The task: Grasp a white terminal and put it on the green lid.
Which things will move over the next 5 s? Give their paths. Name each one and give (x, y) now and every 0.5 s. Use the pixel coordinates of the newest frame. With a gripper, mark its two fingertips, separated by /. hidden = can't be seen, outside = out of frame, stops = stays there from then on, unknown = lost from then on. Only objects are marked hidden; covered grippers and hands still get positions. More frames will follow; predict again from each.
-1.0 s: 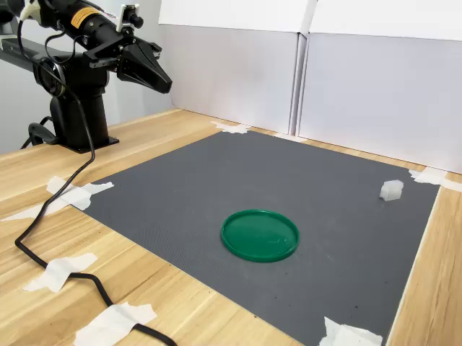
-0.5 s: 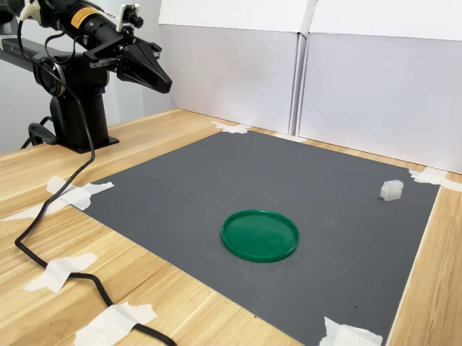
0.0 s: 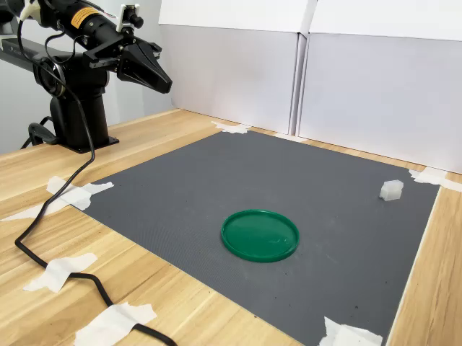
black robot gripper: (170, 85)/(167, 88) (183, 55)/(181, 58) (227, 12)/(226, 14) (265, 29)/(275, 27) (314, 49)/(338, 47) (358, 79)/(392, 84) (381, 116)/(416, 126) (379, 139)/(410, 153) (366, 156)/(392, 173) (375, 172)/(401, 190) (376, 185)/(398, 199)

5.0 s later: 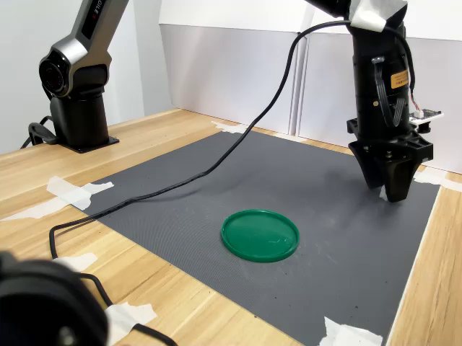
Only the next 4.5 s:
white plastic terminal: (391, 190) (393, 174) (379, 126) (322, 132) (260, 191) (248, 210) (248, 218) (248, 223) stops
black robot gripper: (376, 185)/(398, 199) (390, 174)/(398, 179) (375, 125)/(384, 130) (320, 130)/(327, 136) (259, 186)/(261, 195) (248, 203)/(251, 214) (249, 209)/(254, 224) (247, 167)/(253, 180) (243, 51)/(246, 56) (213, 6)/(214, 9)

